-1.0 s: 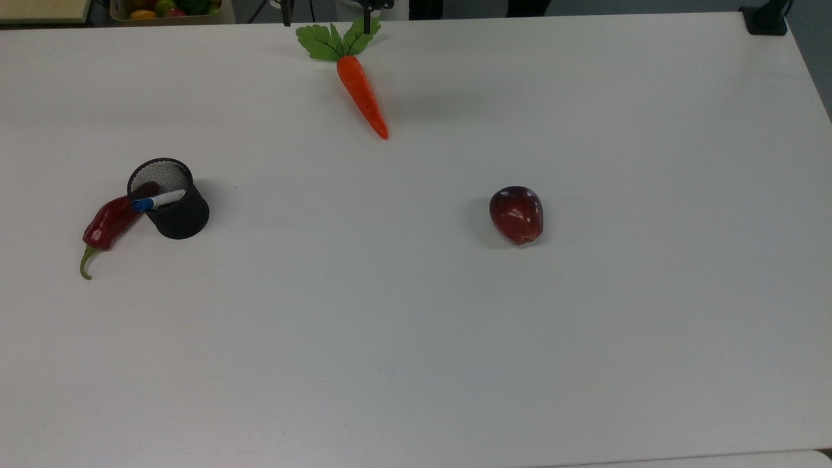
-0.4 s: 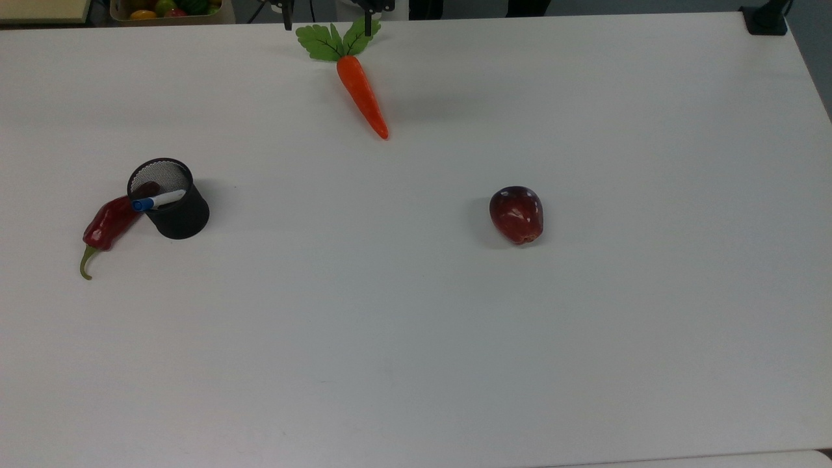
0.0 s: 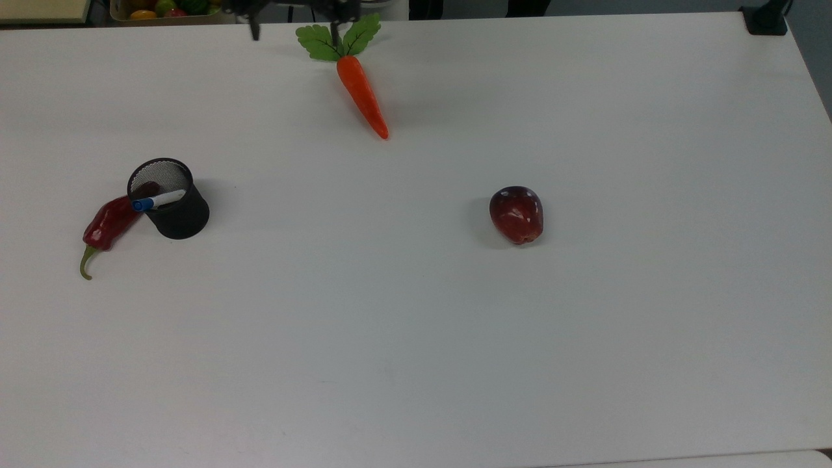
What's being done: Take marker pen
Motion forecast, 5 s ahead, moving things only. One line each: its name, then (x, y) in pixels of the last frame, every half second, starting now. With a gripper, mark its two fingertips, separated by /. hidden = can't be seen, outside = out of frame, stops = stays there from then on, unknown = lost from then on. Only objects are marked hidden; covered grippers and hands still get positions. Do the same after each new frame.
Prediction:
white marker with blue cap: (160, 200) (160, 200) (160, 200) (160, 200) (158, 200) (153, 200) (147, 198) (123, 175) (127, 155) (247, 163) (341, 147)
gripper: (259, 37)/(330, 42) (167, 98)/(234, 111) (117, 150)/(180, 166) (110, 185)/(162, 198) (130, 203)/(154, 209) (138, 206)/(150, 209) (132, 205)/(145, 208) (100, 174)/(114, 178) (98, 150)/(112, 154) (231, 166)/(245, 168) (340, 165)/(353, 166)

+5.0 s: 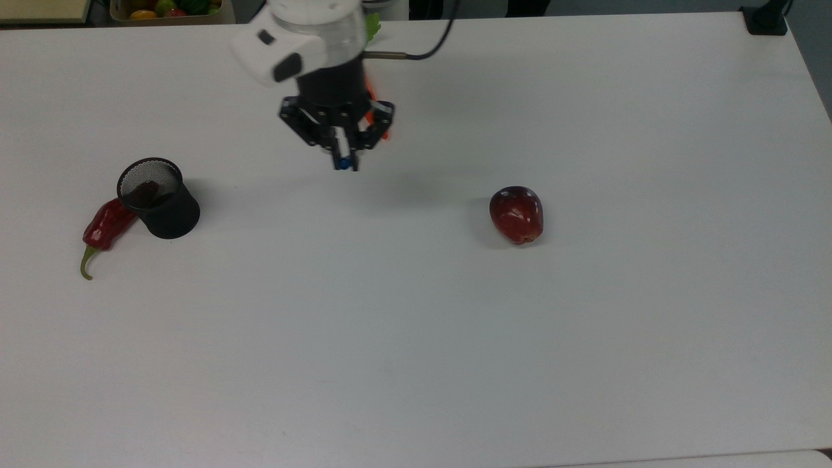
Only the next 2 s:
white marker with blue cap: (342, 147) (393, 164) (395, 187) (395, 203) (395, 205)
gripper: (340, 165)/(354, 166) (392, 180)/(405, 181) (392, 198)/(404, 198) (383, 199)/(411, 200) (364, 196)/(424, 197)

